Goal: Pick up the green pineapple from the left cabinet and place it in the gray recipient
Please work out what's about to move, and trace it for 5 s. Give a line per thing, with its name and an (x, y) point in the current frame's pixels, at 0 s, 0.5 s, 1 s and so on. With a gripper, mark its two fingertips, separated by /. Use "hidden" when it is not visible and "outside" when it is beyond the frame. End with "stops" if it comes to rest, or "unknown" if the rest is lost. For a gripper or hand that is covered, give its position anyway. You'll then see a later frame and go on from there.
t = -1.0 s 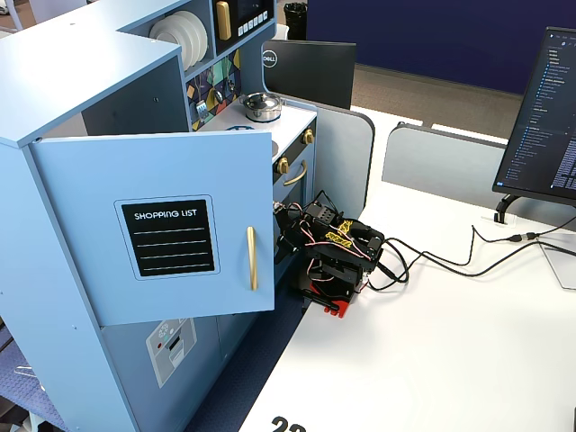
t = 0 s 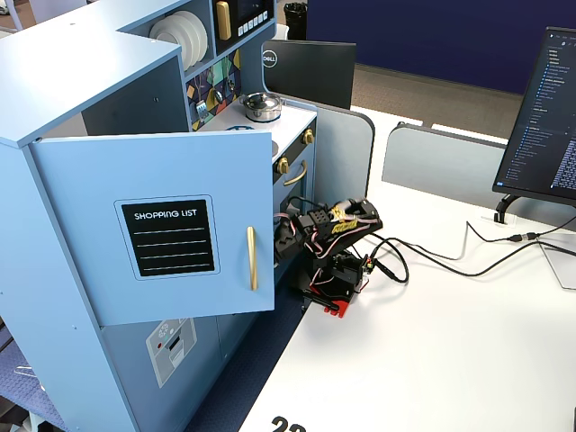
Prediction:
black robot gripper: (236, 273)/(232, 268) (219, 236)/(211, 246) (201, 228)/(191, 247) (201, 216)/(192, 230) (223, 178)/(212, 191) (245, 141)/(233, 152) (232, 146)/(219, 160) (219, 150)/(204, 168) (238, 179)/(227, 192) (248, 242)/(244, 243) (254, 258)/(252, 255)

